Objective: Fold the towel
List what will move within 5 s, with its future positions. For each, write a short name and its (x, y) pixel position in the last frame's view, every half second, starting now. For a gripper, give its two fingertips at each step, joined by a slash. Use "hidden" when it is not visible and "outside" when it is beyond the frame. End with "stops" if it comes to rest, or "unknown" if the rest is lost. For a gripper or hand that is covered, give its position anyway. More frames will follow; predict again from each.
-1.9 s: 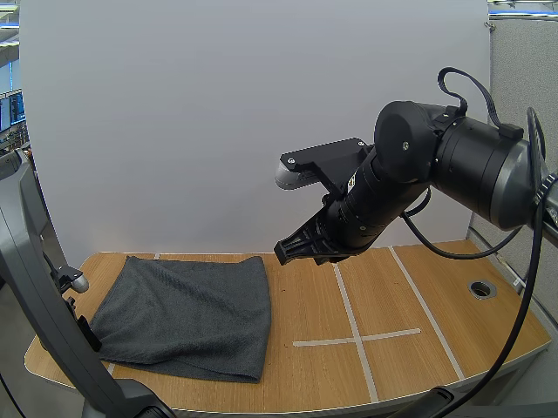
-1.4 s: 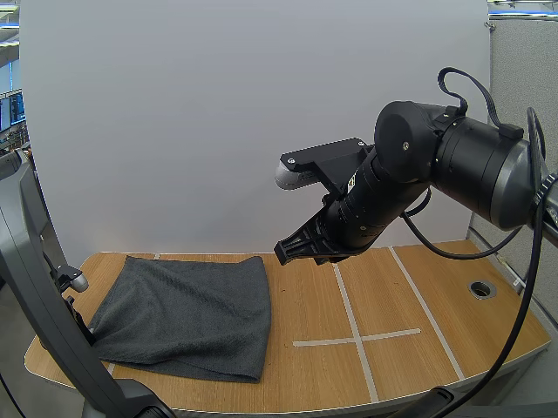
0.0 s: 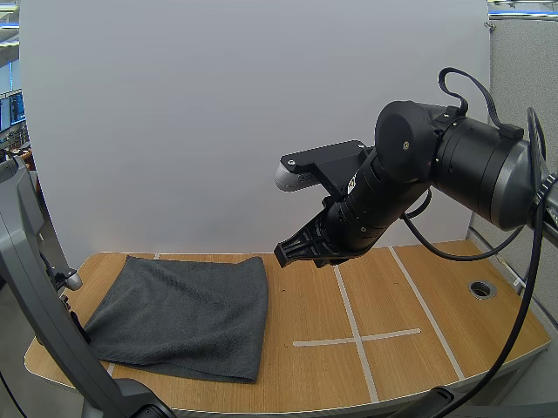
left gripper: (89, 342)/(85, 344) (77, 313)/(63, 317) (84, 298)/(72, 302) (97, 286)/(89, 289) (110, 273)/(106, 276) (119, 290)/(116, 293) (129, 307)/(125, 309) (133, 313)/(129, 316) stops
right gripper: (317, 266)/(323, 265) (314, 261)/(319, 260) (293, 274)/(298, 273) (268, 291)/(273, 292) (243, 308)/(248, 310) (240, 325)/(244, 327) (237, 342)/(241, 344) (242, 363)/(246, 365) (243, 372)/(247, 374) (227, 376)/(231, 378) (234, 400)/(239, 401)

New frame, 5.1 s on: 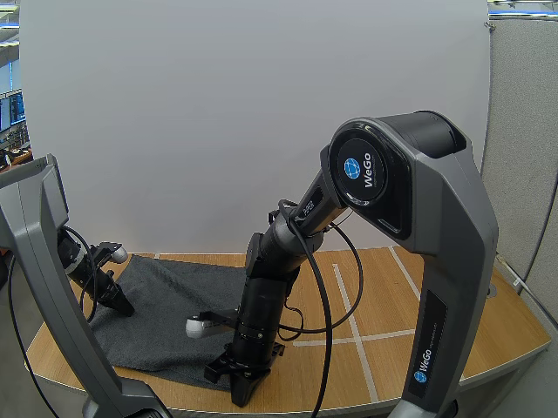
dark gray towel: (180, 324) (180, 324) (180, 325) (181, 328) (181, 328) (181, 328) (181, 328) (181, 328) (181, 328) (193, 327) (221, 323)
left gripper: (133, 313)/(129, 316) (133, 313)/(129, 316) (133, 313)/(129, 316) (132, 313)/(129, 315) (130, 310)/(126, 313) (130, 310)/(126, 313) (130, 310)/(126, 313) (130, 310)/(126, 313) (127, 303)/(123, 305) (122, 287)/(118, 290) (121, 275)/(118, 278)
right gripper: (236, 404)/(242, 406) (228, 367)/(233, 368) (233, 374)/(237, 376) (234, 376)/(239, 378) (241, 331)/(246, 333) (268, 296)/(274, 298) (267, 290)/(282, 293) (262, 288)/(282, 294) (252, 293)/(265, 298) (259, 295)/(264, 297) (291, 292)/(296, 294)

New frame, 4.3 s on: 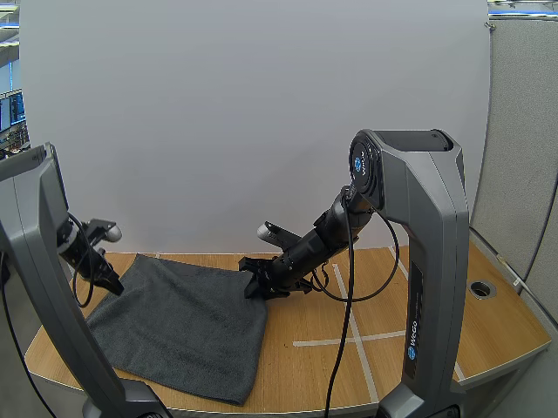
dark gray towel: (181, 328) (210, 324) (238, 320) (266, 316) stops
left gripper: (122, 292)/(119, 294) (121, 280)/(118, 283) (121, 269)/(118, 272) (120, 257)/(118, 260) (140, 269)/(137, 272) (161, 281)/(157, 284) (180, 288)/(176, 291) (192, 289)/(188, 293) (195, 290)/(187, 293) (198, 290)/(187, 292) (197, 294)/(191, 297)
right gripper: (246, 296)/(251, 298) (278, 293)/(283, 295) (310, 291)/(315, 293) (343, 288)/(347, 290) (339, 269)/(354, 270) (335, 249)/(362, 250) (333, 234)/(367, 233) (334, 227)/(369, 225) (333, 225)/(367, 224) stops

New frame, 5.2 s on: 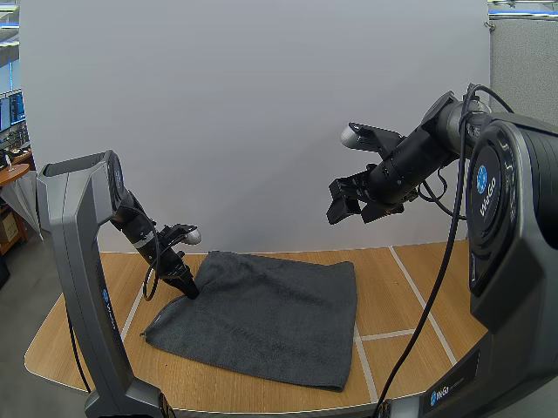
dark gray towel: (264, 317) (257, 318) (249, 320) (242, 321) (242, 321) (242, 321) (242, 321) (242, 321) (242, 316) (244, 308) (244, 307)
left gripper: (197, 295)/(193, 299) (191, 293)/(187, 296) (185, 291)/(181, 294) (180, 288)/(175, 292) (175, 279)/(170, 283) (172, 273)/(168, 277) (180, 281)/(176, 285) (187, 289)/(183, 293) (185, 301)/(180, 304) (180, 304)/(176, 308) (179, 311)/(174, 314)
right gripper: (330, 223)/(364, 222) (330, 218)/(355, 218) (331, 214)/(345, 215) (331, 209)/(335, 211) (292, 241)/(296, 243) (259, 267)/(263, 269) (255, 272)/(258, 273) (250, 276)/(254, 278) (245, 273)/(253, 276) (252, 267)/(259, 270) (254, 266)/(261, 268)

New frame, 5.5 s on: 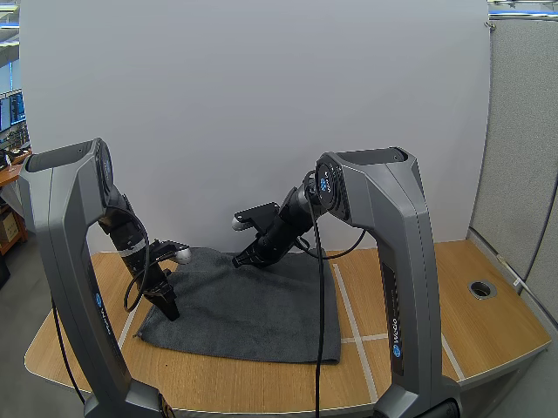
dark gray towel: (244, 307) (245, 305) (245, 307) (245, 308) (244, 310) (245, 315) (248, 324) (251, 333) stops
left gripper: (178, 318)/(173, 320) (178, 318)/(173, 320) (178, 322)/(173, 325) (177, 324)/(172, 327) (177, 326)/(171, 329) (175, 327)/(169, 330) (171, 327)/(166, 330) (167, 327)/(162, 329) (175, 322)/(169, 325) (182, 318)/(177, 320) (186, 318)/(180, 321)
right gripper: (254, 266)/(261, 268) (262, 261)/(269, 263) (262, 253)/(269, 255) (271, 277)/(277, 279) (281, 300)/(285, 302) (288, 319)/(292, 321) (293, 331)/(297, 332) (297, 342)/(303, 344) (285, 318)/(290, 320) (273, 294)/(278, 295) (255, 280)/(260, 281)

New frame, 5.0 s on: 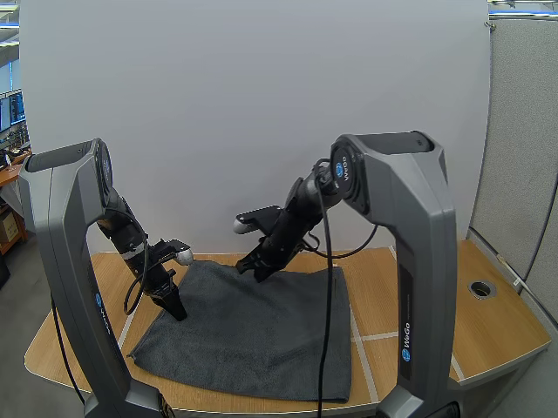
left gripper: (186, 318)/(180, 321) (186, 318)/(180, 322) (185, 320)/(180, 324) (185, 323)/(180, 326) (185, 323)/(180, 326) (185, 321)/(180, 324) (180, 313)/(175, 316) (175, 294)/(169, 297) (184, 275)/(180, 278) (221, 291)/(217, 294) (227, 294)/(221, 297)
right gripper: (255, 280)/(260, 281) (256, 278)/(261, 279) (255, 271)/(260, 273) (254, 262)/(257, 264) (245, 270)/(249, 272) (241, 272)/(246, 274) (257, 254)/(262, 255) (274, 247)/(278, 248) (290, 285)/(294, 288) (280, 294)/(284, 297) (281, 304)/(285, 306)

